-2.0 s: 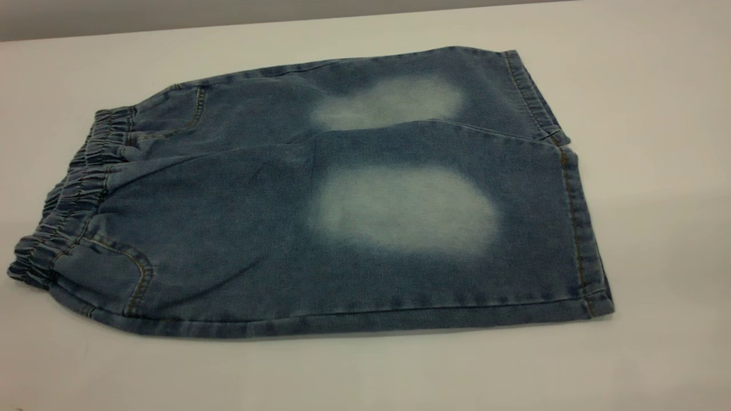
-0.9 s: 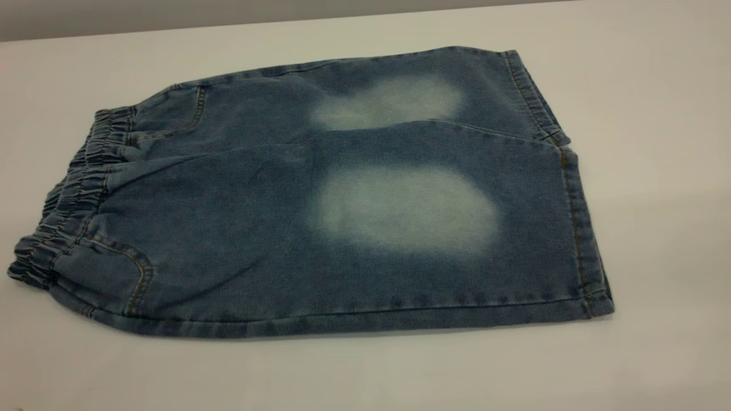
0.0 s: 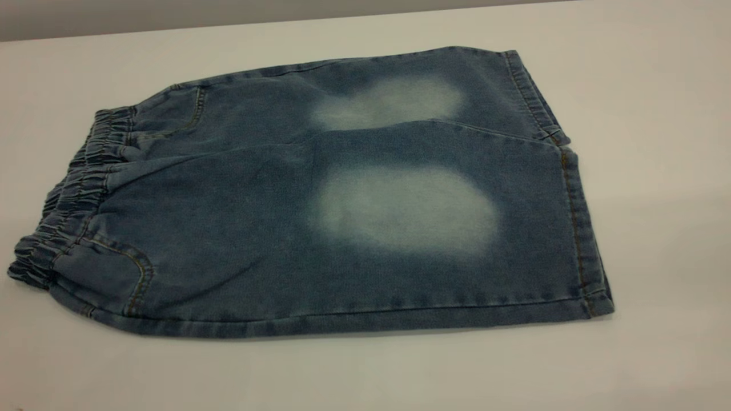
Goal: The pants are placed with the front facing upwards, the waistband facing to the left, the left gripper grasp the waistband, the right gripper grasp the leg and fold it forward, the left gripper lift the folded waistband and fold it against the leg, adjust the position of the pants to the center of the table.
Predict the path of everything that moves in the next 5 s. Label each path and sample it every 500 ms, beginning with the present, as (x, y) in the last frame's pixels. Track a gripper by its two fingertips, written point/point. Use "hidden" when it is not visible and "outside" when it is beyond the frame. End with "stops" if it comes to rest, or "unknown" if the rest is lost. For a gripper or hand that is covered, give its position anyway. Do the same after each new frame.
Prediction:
robot's left gripper: outside outside outside outside outside/(1, 198) outside/(42, 251) (13, 273)/(59, 263) (26, 274)/(71, 266) (33, 270)/(66, 264) (48, 267)/(51, 267) (45, 254)/(48, 253)
robot's right gripper: outside outside outside outside outside outside outside outside outside outside (701, 93)/outside

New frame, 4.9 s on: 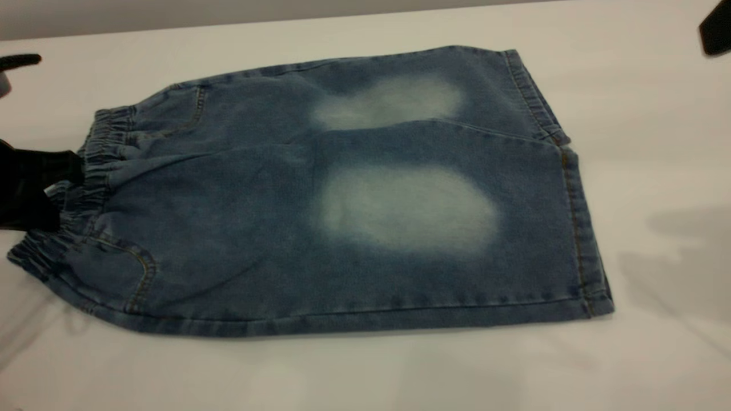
robot's left gripper: (45, 254)/(48, 253) (46, 251)/(49, 251) (46, 251)/(49, 250) (46, 251)/(49, 250) (46, 252)/(48, 251) (45, 255)/(48, 254) (45, 255)/(48, 254) (45, 253)/(47, 252) (28, 198)/(31, 197) stops
robot's right gripper: (717, 66)/outside (621, 160)/(660, 174) (596, 252)/(631, 261) (589, 278)/(623, 286) (570, 295)/(600, 305) (542, 281)/(564, 292) (540, 274)/(541, 275) (533, 212)/(533, 212) (526, 156)/(527, 157) (549, 204)/(573, 215) (560, 265)/(596, 280)

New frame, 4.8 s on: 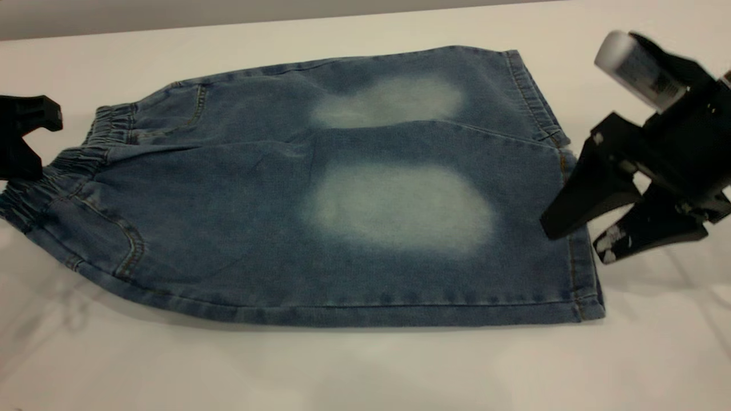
blue denim shorts: (328, 193) (323, 192) (319, 192) (318, 192) (318, 191) (311, 177) (299, 143) (297, 114) (295, 92) (296, 87) (298, 84)
robot's left gripper: (28, 202)/(31, 201) (28, 201)/(31, 201) (28, 203)/(31, 202) (28, 204)/(31, 203) (28, 204)/(31, 203) (30, 191)/(33, 191) (34, 136)/(37, 135) (76, 60)/(78, 59) outside outside outside
robot's right gripper: (556, 245)/(592, 261) (556, 287)/(592, 302) (507, 275)/(536, 288) (503, 267)/(524, 278) (514, 272)/(516, 273) (515, 199)/(516, 200) (497, 114)/(499, 115) (494, 43)/(496, 44) outside outside (500, 5)/(502, 6)

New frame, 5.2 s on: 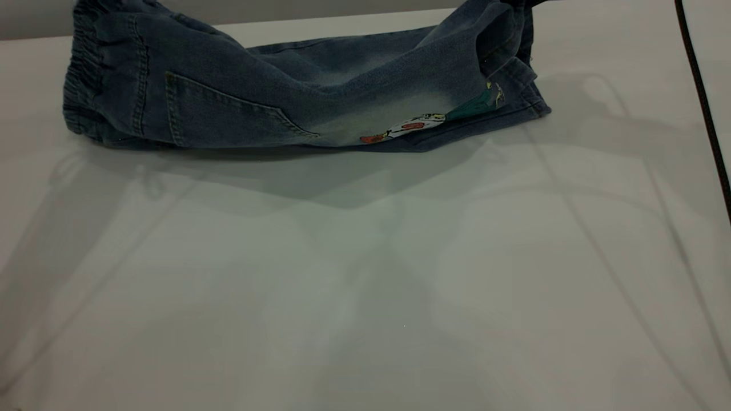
blue denim shorts: (299, 83) (302, 79) (310, 72) (315, 72) (319, 76) (321, 78) (317, 76) (312, 73) stops
robot's left gripper: outside outside outside (165, 5)/(167, 5) (161, 41)/(163, 41) (148, 54)/(150, 54) (129, 57)/(131, 57) (122, 49)/(136, 53) (111, 30)/(145, 43) outside outside
robot's right gripper: (502, 2)/(504, 2) outside (490, 10)/(491, 11) (497, 17)/(499, 17) (548, 42)/(550, 42) (536, 49)/(545, 49) (531, 42)/(555, 43) outside outside outside outside

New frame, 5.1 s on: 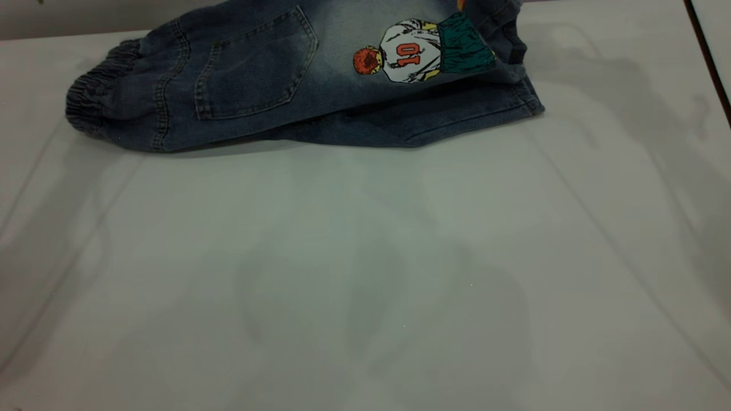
blue denim shorts: (311, 71) (311, 71) (311, 71) (311, 84) (313, 74) (322, 73) (331, 73) (340, 72) (334, 65) (326, 59) (330, 54)
robot's left gripper: outside/(111, 3) (66, 3)/(103, 17) (63, 8)/(101, 22) (63, 9)/(101, 23) (43, 38)/(82, 52) (52, 68)/(93, 76) (82, 110)/(120, 117) (127, 111)/(162, 111) (135, 105)/(146, 105) (118, 25)/(129, 25) outside
robot's right gripper: outside outside (345, 29)/(375, 26) (351, 67)/(378, 61) outside outside outside outside outside (269, 32)/(300, 36) (265, 41)/(294, 40)

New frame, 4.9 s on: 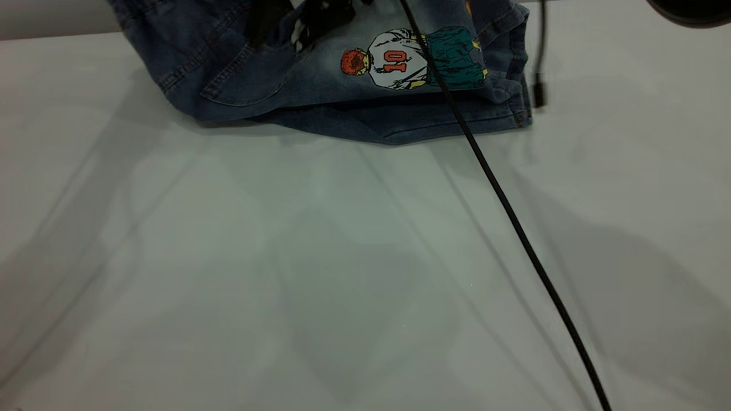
blue denim shorts: (326, 54) (355, 56) (365, 48) (368, 46) (380, 49) (391, 51) (411, 51) (430, 51) (470, 54) (500, 60) (505, 67)
robot's right gripper: (254, 41)/(284, 42) (330, 88)/(355, 80) (325, 21)/(352, 14) outside (399, 34)/(426, 28) (412, 37)/(438, 31) (466, 14)/(493, 11) outside outside outside outside

